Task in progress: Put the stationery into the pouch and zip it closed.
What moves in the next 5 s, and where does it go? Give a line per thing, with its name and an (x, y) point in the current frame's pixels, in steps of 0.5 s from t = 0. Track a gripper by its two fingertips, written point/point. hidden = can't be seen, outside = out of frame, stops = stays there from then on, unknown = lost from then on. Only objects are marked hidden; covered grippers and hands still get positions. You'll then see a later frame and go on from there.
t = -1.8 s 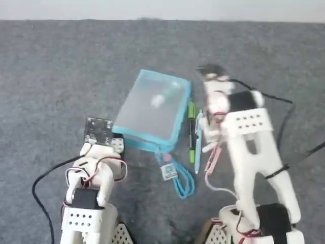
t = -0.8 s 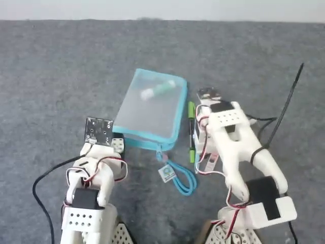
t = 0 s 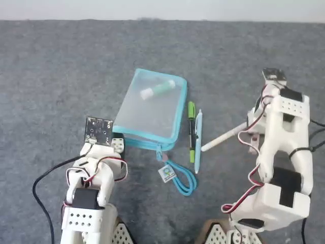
translucent blue zipper pouch: (152, 109) (152, 109) (152, 109) (140, 107) (137, 106) (138, 105) (151, 106) (168, 107) (165, 106) (154, 103) (152, 102)
green and white glue stick: (158, 90) (158, 89) (157, 88) (143, 84) (139, 80) (139, 79) (150, 80) (164, 81) (157, 78) (141, 76) (138, 76)
small pink utility knife: (255, 139) (256, 137) hidden hidden hidden hidden hidden (173, 161) hidden hidden (162, 109)
left gripper: (113, 128)/(116, 129) (113, 128)/(116, 129) (113, 128)/(116, 129) (103, 127)/(107, 128) (101, 127)/(104, 128) (101, 126)/(105, 126) (117, 127)/(120, 128) (135, 129)/(139, 131) (140, 127)/(144, 130) (138, 126)/(143, 130) (135, 124)/(141, 129)
right gripper: (252, 131)/(261, 132) (252, 129)/(261, 130) (241, 142)/(257, 141) (247, 141)/(258, 142) (251, 143)/(259, 144) (248, 131)/(255, 132) (214, 139)/(221, 138) (173, 153)/(179, 149) (171, 125)/(177, 121) (167, 110)/(174, 106) (164, 107)/(175, 101)

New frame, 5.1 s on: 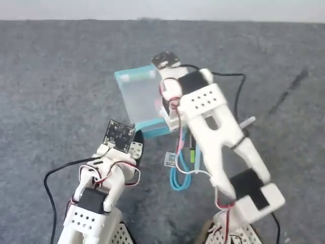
green and white glue stick: (138, 76) (145, 75) stops
small pink utility knife: (162, 109) (157, 85) stops
white pastel pen: (229, 134) (229, 134) (229, 135) (230, 137) (227, 125) (230, 122) (230, 125) (229, 125) (208, 133) (188, 141) (174, 140)
left gripper: (135, 124)/(140, 129) (128, 124)/(133, 128) stops
right gripper: (164, 107)/(176, 101) (216, 103)/(232, 102) (211, 134)/(228, 132) (212, 142)/(230, 140) (223, 132)/(232, 132) (227, 130)/(235, 130) (223, 144)/(239, 143) (228, 144)/(235, 143) (212, 150)/(219, 147) (196, 155)/(202, 151) (183, 152)/(188, 147)

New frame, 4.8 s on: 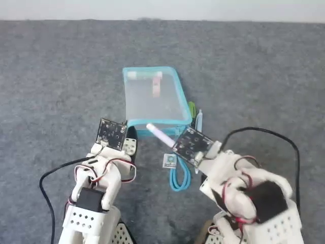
translucent blue zipper pouch: (155, 101) (155, 101) (155, 101) (151, 101) (146, 101) (141, 101) stops
small pink utility knife: (157, 85) (157, 85) (157, 85) (154, 86) (151, 86) stops
white pastel pen: (175, 145) (171, 133) (168, 121) (159, 114) (150, 107) (141, 100) stops
light blue pen: (198, 141) (198, 141) (198, 141) (198, 141) (198, 141) (198, 141) (201, 140) (204, 137) (204, 137) (204, 137) (211, 128)
left gripper: (127, 121)/(133, 126) (127, 121)/(133, 126) (127, 121)/(133, 126) (120, 120)/(125, 124) (113, 119)/(118, 123) (105, 117)/(110, 122) (105, 117)/(110, 122) (105, 117)/(110, 122) (105, 117)/(110, 122) (105, 117)/(110, 122) (108, 118)/(113, 122)
right gripper: (187, 159)/(192, 154) (178, 142)/(183, 138) (170, 126)/(175, 121) (175, 134)/(182, 129) (180, 141)/(190, 137) (185, 149)/(197, 144) (195, 146)/(206, 142) (207, 141)/(217, 139) (200, 144)/(211, 142) (200, 152)/(209, 149) (211, 140)/(217, 138)

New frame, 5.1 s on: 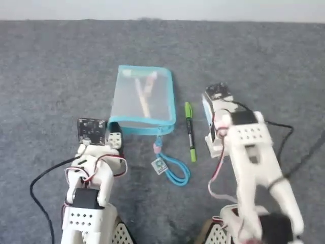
green and white glue stick: (140, 74) (141, 74) (141, 73) (141, 73) (134, 73) hidden (134, 72) (142, 73) (139, 74) stops
light blue pen: (212, 126) (197, 128) (182, 129) (168, 131) (157, 111) hidden (146, 104) (144, 101) (137, 101) stops
left gripper: (109, 118)/(113, 122) (113, 118)/(117, 122) (117, 118)/(121, 122) (121, 118)/(125, 123) (121, 118)/(126, 122) (121, 118)/(126, 123) (121, 119)/(126, 123) (117, 120)/(122, 125) (107, 119)/(112, 124) stops
right gripper: (213, 137)/(219, 135) (197, 135)/(202, 132) (180, 132)/(186, 129) (164, 130)/(169, 126) (149, 111)/(155, 105) (140, 105)/(152, 97) (175, 103)/(188, 98) (184, 131)/(197, 126) (185, 140)/(198, 136) (186, 148)/(198, 143) (194, 149)/(202, 146)

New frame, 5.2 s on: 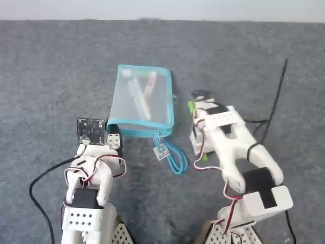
translucent blue zipper pouch: (142, 101) (145, 101) (151, 100) (154, 100) (154, 100) (154, 100) (154, 100) (154, 100) (154, 100) (152, 99) (151, 99)
small pink utility knife: (150, 85) (151, 84) (155, 83) (157, 82) (157, 82) (157, 82) (157, 82) (157, 82) (157, 82) stops
white pastel pen: (142, 99) (144, 99) (150, 98) (153, 97) (153, 97) (153, 97) (153, 97) (153, 97) hidden hidden (149, 97)
light blue pen: (137, 101) (139, 101) (145, 100) (147, 100) (147, 100) (147, 100) (147, 100) (147, 100) hidden hidden (146, 99)
green and black marker: (198, 131) (203, 134) (200, 129) (185, 135) (175, 150) (177, 152) (179, 153) (176, 144) (154, 128) (148, 115) (142, 102)
left gripper: (108, 119)/(113, 124) (111, 119)/(116, 125) (124, 121)/(129, 126) (129, 121)/(134, 126) (129, 121)/(134, 126) (129, 121)/(134, 126) (129, 121)/(134, 126) (129, 121)/(134, 126) (129, 121)/(134, 126) (127, 121)/(132, 126) (126, 120)/(131, 125)
right gripper: (200, 148)/(206, 146) (204, 149)/(210, 147) (203, 145)/(208, 143) (194, 153)/(200, 149) (188, 163)/(192, 158) (187, 164)/(192, 159) (184, 160)/(189, 155) (175, 146)/(180, 141) (154, 130)/(160, 125) (164, 119)/(176, 113) (174, 109)/(191, 101)

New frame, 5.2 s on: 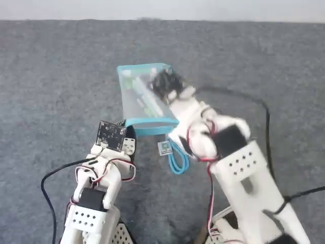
translucent blue zipper pouch: (150, 99) (150, 99) (150, 100) (149, 101) (149, 101) (150, 101) (151, 100) (144, 93) (144, 89) (145, 95) (144, 99)
green and white glue stick: (140, 72) (140, 72) (139, 73) (139, 74) (139, 74) (141, 75) (151, 79) hidden hidden hidden hidden
small pink utility knife: (154, 82) (154, 82) (154, 82) (153, 83) (153, 83) (155, 84) (164, 89) hidden hidden hidden hidden
green and black marker: (139, 97) (139, 97) (139, 98) (138, 99) (138, 99) (139, 99) (143, 98) (143, 92) (142, 89) (143, 95) (142, 99)
left gripper: (125, 120)/(131, 125) (125, 120)/(131, 125) (125, 121)/(130, 126) (124, 121)/(129, 127) (124, 121)/(129, 126) (122, 121)/(128, 125) (113, 118)/(126, 118) (98, 113)/(128, 116) (107, 120)/(144, 126) (128, 121)/(159, 136) (132, 121)/(157, 135)
right gripper: (178, 105)/(197, 97) (184, 129)/(205, 109) (180, 126)/(203, 98) (177, 122)/(196, 93) (173, 117)/(187, 93) (176, 112)/(181, 106) (178, 107)/(182, 103) (172, 97)/(176, 93) (167, 95)/(172, 91) (168, 102)/(172, 98) (165, 107)/(170, 103)

